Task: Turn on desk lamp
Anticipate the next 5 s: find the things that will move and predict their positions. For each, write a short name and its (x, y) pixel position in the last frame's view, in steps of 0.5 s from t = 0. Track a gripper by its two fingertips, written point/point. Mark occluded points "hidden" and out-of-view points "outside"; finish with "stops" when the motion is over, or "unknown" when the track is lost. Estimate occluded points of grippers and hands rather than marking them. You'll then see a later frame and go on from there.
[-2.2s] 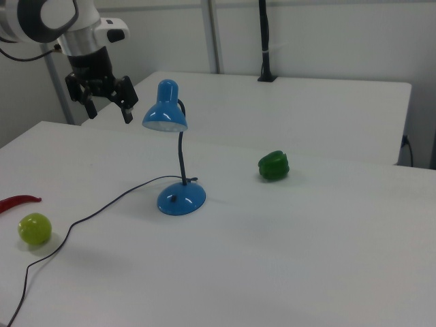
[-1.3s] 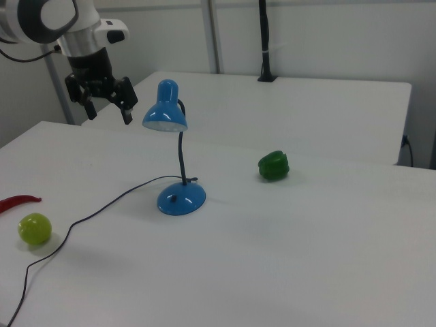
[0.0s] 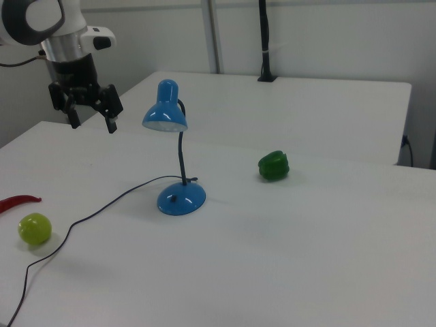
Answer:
gripper: (113, 131)/(79, 127) (113, 133)/(84, 130) (102, 136)/(98, 135) (102, 138)/(102, 138) (117, 166)/(117, 166) (137, 190)/(136, 190) (157, 202)/(157, 202) (170, 197)/(170, 197) (177, 195)/(176, 195) stops

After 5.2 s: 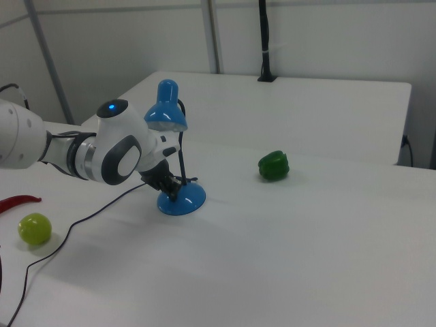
gripper: (175, 198)/(175, 198) (175, 198)/(175, 198) (177, 194)/(177, 194) (177, 194)/(177, 194) (177, 194)/(177, 194) (177, 194)/(177, 194) (173, 198)/(173, 198) (157, 200)/(156, 200) (133, 193)/(117, 188) (121, 151)/(92, 139) (112, 131)/(84, 120)

